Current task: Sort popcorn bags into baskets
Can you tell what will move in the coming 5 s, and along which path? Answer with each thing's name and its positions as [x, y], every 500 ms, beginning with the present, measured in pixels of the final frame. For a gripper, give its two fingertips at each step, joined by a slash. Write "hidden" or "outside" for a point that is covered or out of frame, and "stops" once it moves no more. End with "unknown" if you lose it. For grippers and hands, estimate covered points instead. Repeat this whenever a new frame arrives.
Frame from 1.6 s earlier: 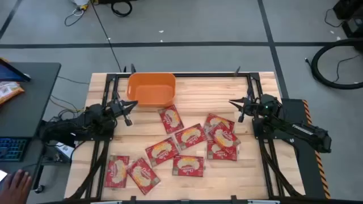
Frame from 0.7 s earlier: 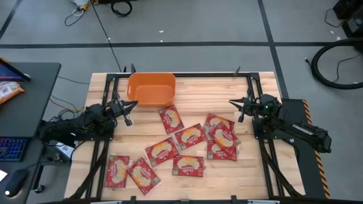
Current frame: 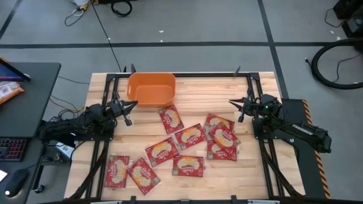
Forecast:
robot's left gripper: [138, 101]/[139, 102] [138, 101]/[139, 102] [138, 101]/[138, 101] [137, 99]/[137, 99] [129, 90]/[129, 90] [125, 88]/[125, 88] [135, 94]/[135, 94] [141, 91]/[140, 91] [141, 90]/[141, 91] [145, 95]/[146, 96] [146, 98]/[146, 99]
robot's right gripper: [229, 101]/[229, 100] [229, 101]/[229, 100] [229, 101]/[229, 100] [229, 98]/[230, 97] [233, 91]/[233, 90] [234, 84]/[233, 84] [234, 77]/[234, 77] [230, 75]/[229, 75] [208, 100]/[208, 100] [218, 126]/[219, 123] [232, 135]/[236, 130]

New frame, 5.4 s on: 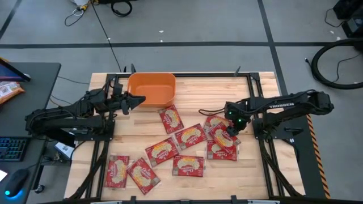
red popcorn bag: [225, 138] [225, 138] [225, 138] [209, 125] [183, 106] [163, 90] [157, 89] [158, 93] stops
robot's left gripper: [146, 98]/[146, 99] [146, 98]/[146, 99] [146, 97]/[146, 98] [145, 94]/[145, 95] [138, 85]/[138, 86] [130, 78]/[131, 79] [131, 81]/[131, 82] [132, 82]/[132, 84] [136, 88]/[137, 90] [140, 89]/[141, 91] [140, 88]/[141, 90]
robot's right gripper: [230, 137]/[234, 134] [229, 138]/[233, 135] [231, 138]/[231, 138] [215, 127]/[215, 127] [191, 110]/[191, 110] [166, 86]/[166, 86] [164, 85]/[165, 84] [166, 79]/[168, 74] [189, 93]/[191, 88] [206, 101]/[208, 97] [217, 111]/[220, 107]

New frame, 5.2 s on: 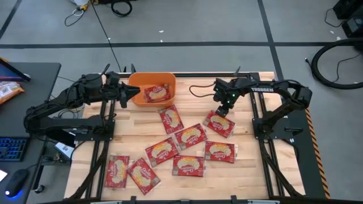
red popcorn bag: [219, 124] [219, 124] [219, 124] [214, 119] [209, 113] [191, 94] [182, 79] [167, 76] [155, 81] [153, 95] [152, 96]
robot's right gripper: [221, 115]/[223, 112] [227, 123]/[229, 120] [231, 128]/[234, 125] [232, 125]/[233, 125] [221, 118]/[221, 118] [204, 101]/[204, 101] [196, 87]/[196, 87] [182, 83]/[182, 83] [169, 81]/[169, 81] [169, 87]/[170, 82] [178, 91]/[179, 86]

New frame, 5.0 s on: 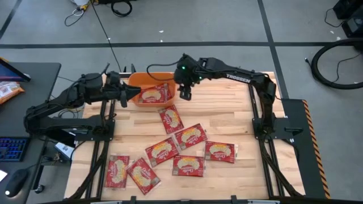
red popcorn bag: [143, 176] [143, 176] [143, 176] [143, 176] [143, 176] [143, 176] [143, 176] [143, 176] [143, 176] [146, 159] [146, 152]
red popcorn bag: [162, 151] [162, 151] [162, 151] [162, 151] [162, 151] [162, 151] [162, 151] [162, 151] [162, 151] [162, 143] [162, 138]
robot's left gripper: [141, 88]/[142, 90] [149, 102]/[150, 104] [146, 119]/[147, 122] [146, 135]/[146, 138] [140, 153]/[140, 157] [127, 160]/[127, 162] [124, 156]/[125, 160] [133, 161]/[132, 167] [139, 174]/[136, 180] [144, 156]/[145, 162] [141, 148]/[143, 153]
robot's right gripper: [178, 91]/[179, 86] [195, 113]/[196, 107] [195, 116]/[196, 110] [197, 123]/[198, 118] [202, 121]/[203, 115] [202, 120]/[203, 114] [200, 120]/[200, 115] [195, 120]/[196, 114] stops

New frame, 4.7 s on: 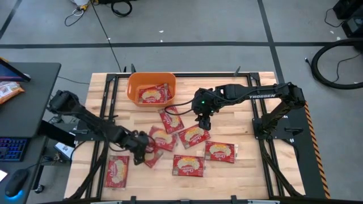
robot's left gripper: [143, 149]/[145, 154] [140, 146]/[141, 151] [146, 139]/[148, 143] [149, 139]/[151, 145] [161, 139]/[161, 147] [158, 140]/[156, 147] [157, 144]/[155, 150] [154, 141]/[151, 149] [154, 139]/[150, 146] [152, 141]/[152, 143] [151, 144]/[151, 144]
robot's right gripper: [196, 121]/[196, 115] [194, 123]/[194, 117] [193, 118]/[194, 114] [191, 124]/[193, 119] stops

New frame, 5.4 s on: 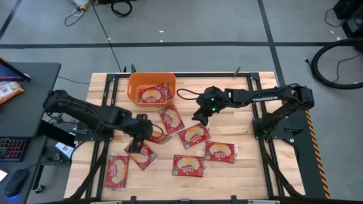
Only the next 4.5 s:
red popcorn bag: [157, 134] [156, 110] [159, 93] [156, 91] [153, 91] stops
robot's left gripper: [149, 138]/[149, 138] [148, 104]/[148, 104] [153, 92]/[153, 92] [151, 92]/[152, 96] [154, 124]/[154, 129] [140, 147]/[139, 152] [136, 151]/[138, 156] [133, 149]/[135, 152] [141, 147]/[142, 150] [146, 146]/[147, 148]
robot's right gripper: [192, 119]/[194, 115] [193, 115]/[195, 111] [193, 117]/[195, 113] [193, 118]/[195, 114] [193, 116]/[195, 113] [192, 116]/[194, 112] [193, 117]/[194, 113] [192, 122]/[193, 118] [187, 131]/[188, 126] [176, 122]/[178, 117]

